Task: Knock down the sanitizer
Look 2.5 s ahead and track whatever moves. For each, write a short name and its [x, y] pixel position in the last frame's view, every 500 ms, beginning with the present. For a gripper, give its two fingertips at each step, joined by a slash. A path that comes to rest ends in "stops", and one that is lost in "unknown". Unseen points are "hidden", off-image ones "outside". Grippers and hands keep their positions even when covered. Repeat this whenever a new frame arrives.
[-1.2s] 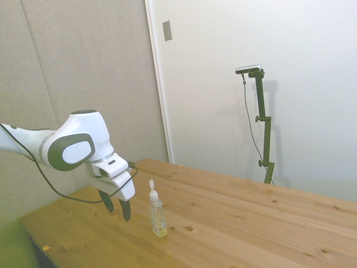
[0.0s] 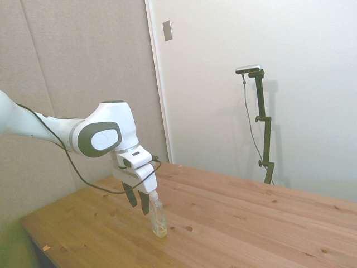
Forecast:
clear sanitizer pump bottle: [157, 213] [167, 214] [176, 214] [185, 214] stops
robot gripper: [134, 207]/[146, 214] [143, 206]/[151, 211] [152, 205]/[157, 208] [161, 204]/[163, 205] [147, 207]/[151, 210] [133, 210]/[140, 215]

